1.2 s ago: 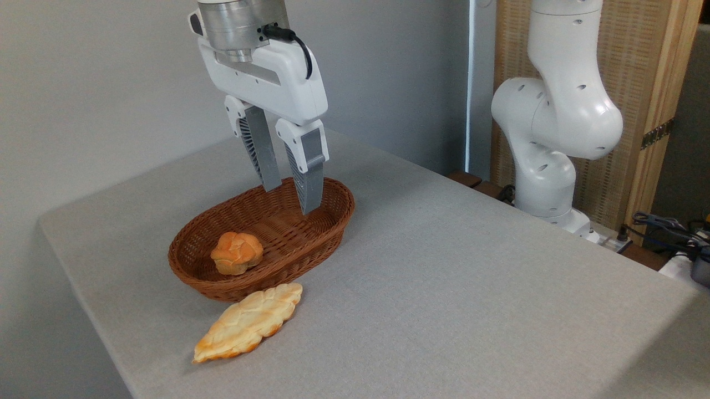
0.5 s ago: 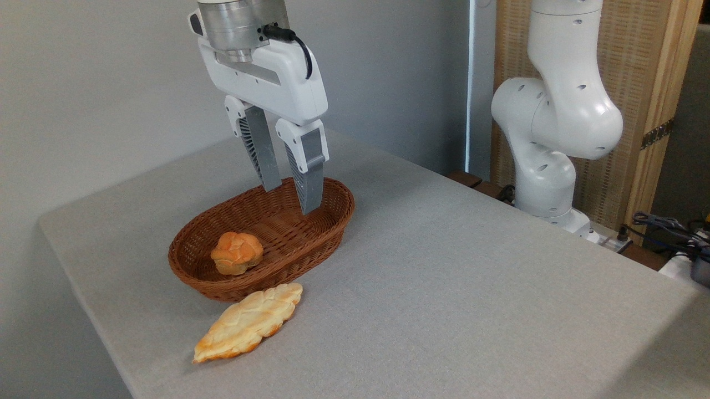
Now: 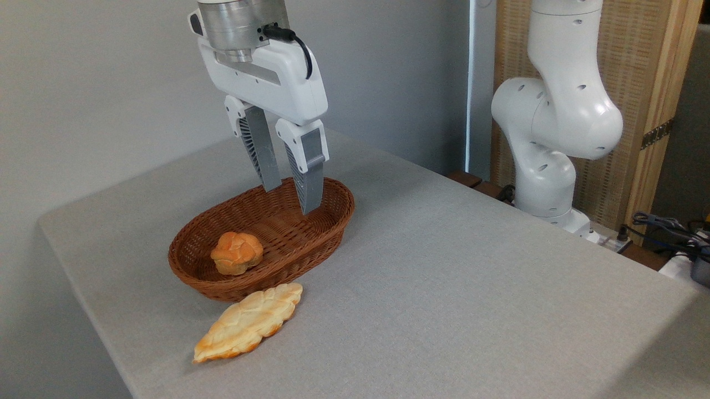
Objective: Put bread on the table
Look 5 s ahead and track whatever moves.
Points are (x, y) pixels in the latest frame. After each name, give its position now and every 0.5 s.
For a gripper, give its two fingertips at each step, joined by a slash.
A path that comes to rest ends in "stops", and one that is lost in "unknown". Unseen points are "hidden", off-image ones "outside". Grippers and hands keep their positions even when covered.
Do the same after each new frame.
round orange bread roll: (236, 253) (236, 253) (236, 253) (237, 253) (238, 253) (238, 254) (238, 255) (238, 254) (239, 251) (240, 247) (275, 237)
robot gripper: (272, 188)/(311, 212) (264, 182)/(300, 206) (232, 190)/(258, 214) (217, 208)/(237, 232) (222, 225)/(240, 250) (227, 242)/(242, 263) (233, 250)/(241, 260) (232, 249)/(240, 259) (232, 245)/(240, 255) (232, 239)/(241, 248) (265, 228)/(276, 239)

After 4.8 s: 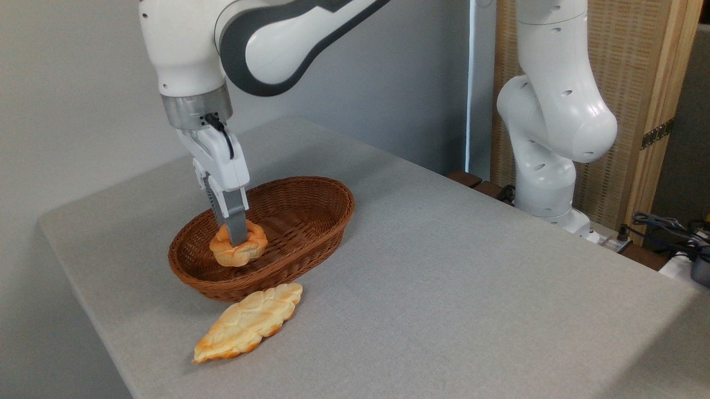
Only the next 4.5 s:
round orange bread roll: (238, 243) (330, 227) (382, 250) (390, 260) stops
robot gripper: (230, 234)/(240, 244) (318, 219)/(330, 231) (373, 242)/(383, 253) (361, 233)/(390, 262) (327, 214)/(360, 242) (262, 173)/(294, 202) (246, 180)/(280, 206) (250, 177)/(285, 204) (253, 185)/(289, 210) (256, 192)/(293, 217)

